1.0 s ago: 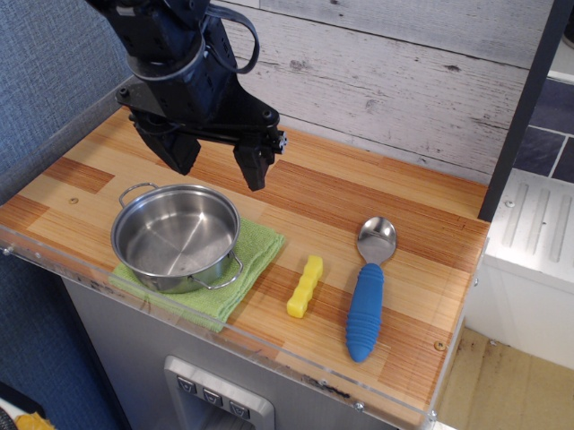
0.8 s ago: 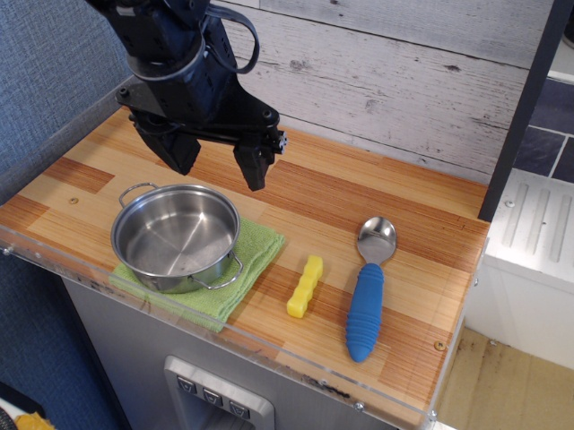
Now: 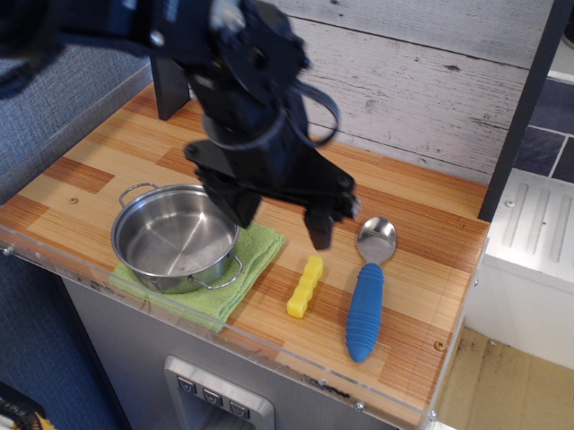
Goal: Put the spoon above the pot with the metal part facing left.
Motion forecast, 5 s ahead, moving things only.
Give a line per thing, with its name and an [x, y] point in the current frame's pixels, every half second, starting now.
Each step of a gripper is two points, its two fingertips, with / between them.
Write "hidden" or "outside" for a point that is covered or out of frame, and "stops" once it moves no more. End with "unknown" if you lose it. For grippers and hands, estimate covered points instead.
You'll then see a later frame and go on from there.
metal spoon with blue handle: [370, 289] [370, 289] [370, 289] [370, 289] [370, 289] [383, 292] [380, 304] [365, 224] [314, 133] [256, 98] [199, 106]
black robot gripper: [243, 225]/[321, 247] [276, 263]/[355, 289] [337, 300]/[417, 330] [332, 307]/[409, 331] [343, 312]/[416, 331] [355, 315]/[403, 329] [352, 328]/[397, 340] [340, 252]/[387, 253] [308, 165]/[346, 149] [264, 133]/[286, 116] [213, 134]/[230, 114]

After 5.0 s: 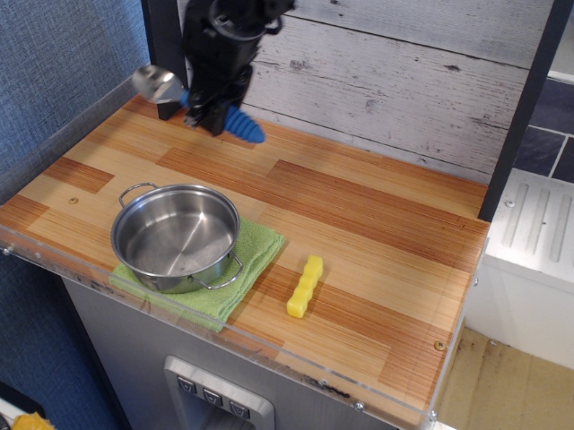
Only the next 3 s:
metal spoon with blue handle: [199, 106] [141, 121] [164, 135] [186, 149] [191, 151] stops
black robot gripper: [213, 134]/[230, 114] [155, 144]/[170, 121] [176, 162]/[196, 135] [198, 180]/[223, 149] [197, 178]/[228, 145] [184, 144]/[221, 109] [170, 110]/[215, 73]

